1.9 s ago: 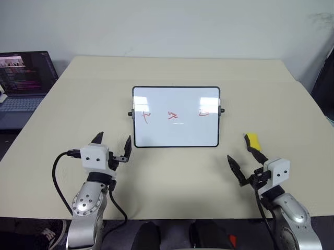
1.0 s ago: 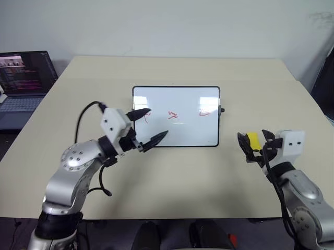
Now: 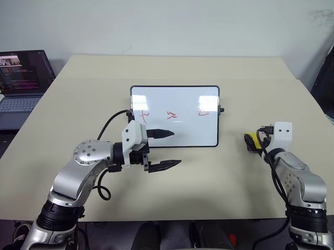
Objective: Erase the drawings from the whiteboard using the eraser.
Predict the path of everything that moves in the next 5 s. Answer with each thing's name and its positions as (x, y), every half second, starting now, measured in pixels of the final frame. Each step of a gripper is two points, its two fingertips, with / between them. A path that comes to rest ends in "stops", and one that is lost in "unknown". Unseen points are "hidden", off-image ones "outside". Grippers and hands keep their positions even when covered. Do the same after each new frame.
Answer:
yellow and black eraser: (253, 142) (256, 142) (248, 138) (182, 125) hidden hidden hidden hidden hidden hidden hidden
left gripper: (174, 134)/(182, 161) (174, 134)/(182, 161) (150, 137)/(162, 158) (113, 126)/(131, 141) (115, 127)/(130, 144) (119, 129)/(133, 147) (122, 130)/(135, 149) stops
right gripper: (245, 134)/(265, 134) (248, 135)/(261, 135) (239, 134)/(253, 132) (172, 126)/(183, 116) (146, 112)/(152, 102) (144, 119)/(147, 109) (147, 121)/(150, 110) (147, 125)/(149, 114) (146, 129)/(147, 118) (142, 127)/(144, 116) (141, 116)/(144, 105)

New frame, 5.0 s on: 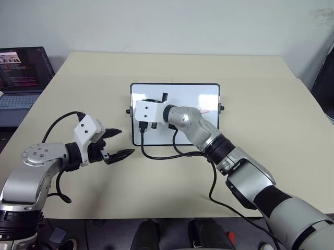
yellow and black eraser: hidden hidden hidden hidden hidden hidden hidden hidden (158, 117) (174, 127) (179, 121)
left gripper: (122, 131)/(135, 149) (122, 131)/(135, 149) (123, 131)/(136, 150) (124, 131)/(136, 150) (124, 131)/(137, 150) (126, 132)/(138, 151) (126, 132)/(138, 151) (126, 131)/(138, 150) (132, 126)/(144, 145) (137, 124)/(147, 144) (140, 123)/(150, 143)
right gripper: (141, 116)/(144, 105) (140, 119)/(142, 107) (142, 121)/(144, 110) (145, 124)/(146, 112) (147, 124)/(149, 113) (149, 126)/(150, 115) (148, 125)/(149, 114) (149, 127)/(150, 116) (147, 122)/(155, 111) (164, 129)/(173, 119) (171, 123)/(180, 114)

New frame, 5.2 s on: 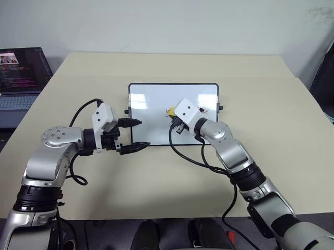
yellow and black eraser: (176, 114) (174, 117) (174, 125) (176, 124) (177, 121) hidden hidden hidden hidden hidden (185, 124)
right gripper: (170, 116)/(178, 108) (168, 119)/(176, 111) (168, 129)/(175, 119) (170, 127)/(177, 118) (170, 123)/(177, 113) (162, 117)/(169, 107) (165, 120)/(172, 110) (168, 120)/(174, 110) (171, 121)/(177, 111) (174, 126)/(180, 116) (179, 127)/(186, 118)

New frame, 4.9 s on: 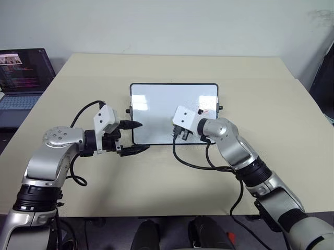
yellow and black eraser: (181, 123) (205, 129) (211, 124) (206, 107) (201, 109) (200, 114) (201, 120) (203, 121) (202, 117) (195, 114) (218, 121)
left gripper: (142, 124)/(150, 146) (151, 124)/(159, 145) (163, 120)/(170, 143) (163, 121)/(170, 143) (162, 123)/(169, 144) (162, 123)/(169, 144) (162, 122)/(169, 144) (162, 123)/(169, 145) (161, 123)/(169, 145) (160, 123)/(168, 145) (171, 125)/(177, 149)
right gripper: (175, 127)/(181, 117) (195, 129)/(206, 121) (203, 124)/(213, 117) (199, 107)/(209, 101) (194, 109)/(204, 103) (193, 116)/(203, 108) (194, 121)/(204, 114) (196, 123)/(206, 115) (195, 119)/(205, 111) (187, 116)/(197, 107) (209, 122)/(221, 115)

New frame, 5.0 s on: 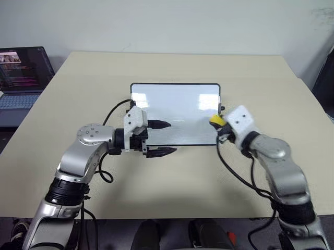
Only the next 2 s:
yellow and black eraser: (218, 121) (248, 141) stops
left gripper: (171, 125)/(177, 149) (193, 131)/(195, 158) (161, 133)/(173, 150) (130, 135)/(151, 143) (110, 138)/(135, 141)
right gripper: (209, 122)/(221, 115) (240, 139)/(253, 135) (232, 144)/(248, 139) (223, 149)/(244, 143) (221, 155)/(242, 148)

